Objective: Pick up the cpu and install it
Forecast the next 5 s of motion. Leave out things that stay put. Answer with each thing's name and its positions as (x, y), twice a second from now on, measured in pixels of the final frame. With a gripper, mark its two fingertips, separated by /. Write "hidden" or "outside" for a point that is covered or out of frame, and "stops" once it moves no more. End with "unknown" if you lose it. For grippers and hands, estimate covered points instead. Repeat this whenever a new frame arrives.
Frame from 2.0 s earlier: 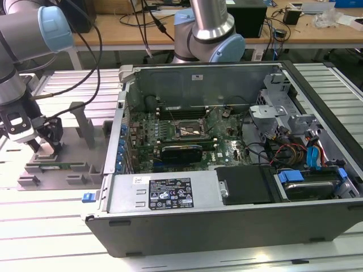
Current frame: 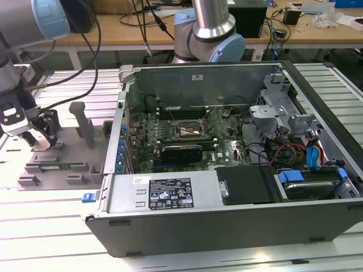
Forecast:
silver CPU chip: (41, 144) (40, 143) (38, 141) (37, 139) (36, 137) (34, 134) (33, 132) (31, 130) (29, 127) (27, 123) (23, 116)
gripper: (52, 142)/(34, 143) (51, 140)/(33, 141) (50, 139)/(32, 139) (49, 137)/(31, 138) (48, 135)/(29, 135) (46, 132)/(27, 132) (45, 129)/(25, 130) (43, 127)/(24, 128) (42, 124)/(22, 125) (40, 121)/(20, 122) (37, 117)/(17, 117)

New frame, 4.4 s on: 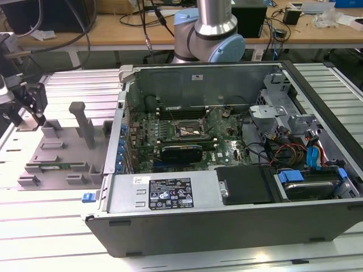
silver CPU chip: (28, 124) (23, 118) (19, 111) (15, 105) (11, 99) (7, 92) (3, 85) (1, 78) (0, 74) (1, 74) (3, 74)
gripper: (40, 122)/(20, 122) (38, 118)/(17, 118) (35, 113)/(14, 114) (30, 105)/(9, 106) (26, 97)/(3, 97) (22, 90)/outside (19, 84)/outside (13, 75)/outside (12, 72)/outside (14, 72)/outside (18, 72)/outside

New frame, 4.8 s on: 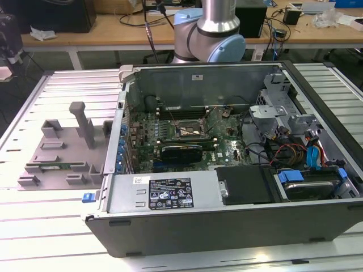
silver CPU chip: (1, 74) (6, 74) (11, 74) (15, 74) (23, 73) (30, 73) (40, 73) (52, 72) (61, 72) (69, 71) (78, 71)
gripper: (16, 72)/outside (21, 72)/outside (28, 72)/(4, 72) (33, 72)/(9, 72) (38, 71)/(14, 72) (47, 71)/(23, 72) (54, 71)/(31, 72) (66, 71)/(42, 72) (76, 71)/(52, 71) (83, 71)/(60, 71) (92, 71)/(69, 71)

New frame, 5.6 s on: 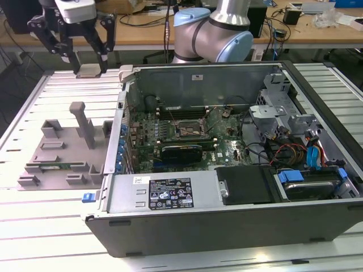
silver CPU chip: (89, 71) (98, 71) (107, 70) (116, 70) (126, 70) (136, 69) (147, 69) (157, 69) (162, 70) (163, 73) (168, 79)
gripper: (106, 71)/(83, 71) (114, 70)/(91, 71) (121, 70)/(98, 71) (132, 70)/(108, 71) (141, 70)/(118, 71) (149, 70)/(126, 70) (160, 70)/(137, 70) (173, 70)/(150, 70) (174, 70)/(151, 71) (176, 75)/(154, 76) (180, 80)/(158, 81)

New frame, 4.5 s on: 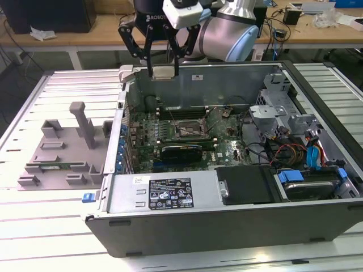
silver CPU chip: (163, 73) (168, 79) (172, 86) (174, 90) (175, 95) (176, 99) (177, 102) (180, 106) (186, 109) (188, 111) (188, 111)
gripper: (176, 75)/(154, 76) (180, 80)/(158, 81) (184, 86)/(162, 87) (186, 92)/(165, 92) (186, 96)/(166, 96) (187, 101)/(167, 102) (188, 104)/(168, 105) (190, 107)/(171, 107) (195, 109)/(176, 110) (198, 112)/(180, 112) (197, 112)/(179, 113)

